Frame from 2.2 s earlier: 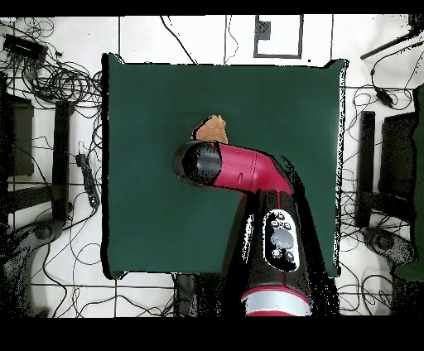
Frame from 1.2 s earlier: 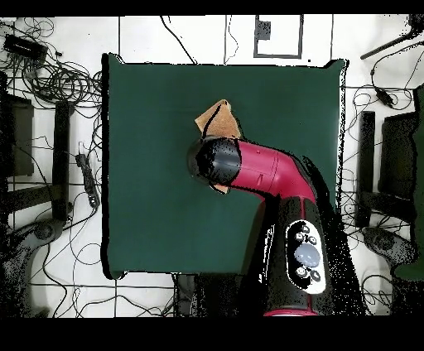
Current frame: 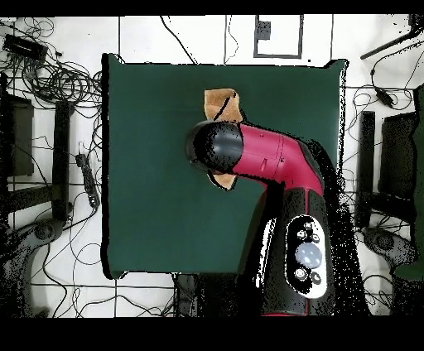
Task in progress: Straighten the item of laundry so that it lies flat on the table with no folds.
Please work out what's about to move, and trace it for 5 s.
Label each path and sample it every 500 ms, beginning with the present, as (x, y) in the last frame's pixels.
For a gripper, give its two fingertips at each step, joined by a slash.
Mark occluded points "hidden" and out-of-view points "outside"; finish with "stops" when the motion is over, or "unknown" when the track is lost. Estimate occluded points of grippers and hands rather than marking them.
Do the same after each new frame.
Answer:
tan towel: (225, 138) (233, 133) (242, 128) (245, 124) (247, 128) (252, 133) (260, 137) (264, 139) stops
gripper: (226, 139)/(226, 139) (236, 133)/(236, 133) (245, 129)/(245, 129) (247, 126)/(247, 126) (248, 131)/(248, 131) (258, 136)/(258, 136) (272, 140)/(272, 140) (279, 141)/(279, 141) (275, 138)/(275, 138) (272, 139)/(272, 139) (272, 142)/(272, 142)

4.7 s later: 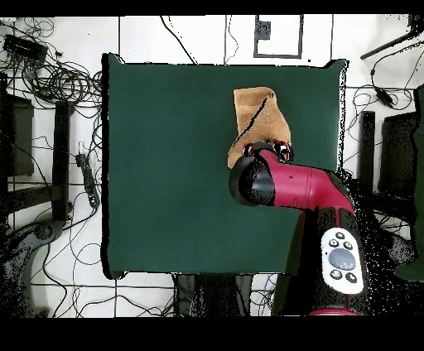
tan towel: (262, 139) (263, 140) (264, 143) (266, 146) (271, 148) stops
gripper: (271, 140)/(271, 140) (274, 143)/(274, 143) (275, 148)/(275, 148) (278, 154)/(278, 154) (274, 155)/(288, 155) (273, 156)/(288, 156) (271, 154)/(286, 154) (269, 147)/(284, 148) (268, 145)/(283, 146) (261, 140)/(276, 141) (247, 132)/(262, 133)

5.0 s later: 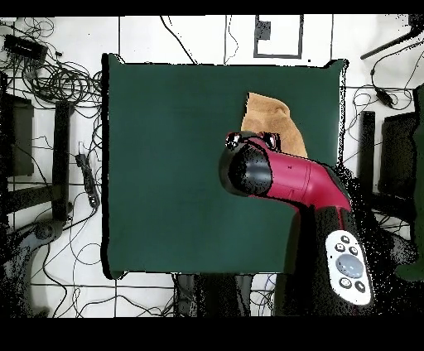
gripper: (247, 132)/(262, 133) (238, 130)/(253, 131) (233, 131)/(248, 133) (225, 143)/(239, 145) (210, 149)/(224, 151) (211, 156)/(225, 157) (226, 156)/(241, 157) (237, 149)/(251, 150) (244, 146)/(258, 147) stops

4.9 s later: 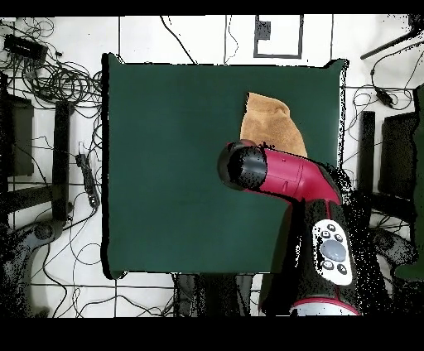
gripper: (244, 147)/(258, 149) (243, 147)/(257, 148) (240, 146)/(254, 147) (236, 145)/(250, 146) (236, 145)/(250, 146) (234, 147)/(248, 148) (231, 152)/(245, 153) (229, 155)/(242, 155) (224, 154)/(237, 155) (224, 154)/(237, 154) (231, 153)/(245, 154)

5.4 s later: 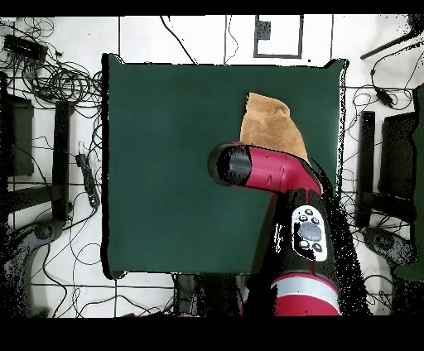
gripper: (236, 151)/(249, 151) (238, 151)/(251, 151) (238, 151)/(251, 152) (237, 152)/(251, 152) (237, 152)/(251, 152) (237, 152)/(250, 153) (234, 159)/(247, 159) (233, 161)/(245, 162) (231, 160)/(244, 161) (232, 156)/(245, 156) (232, 155)/(244, 155)

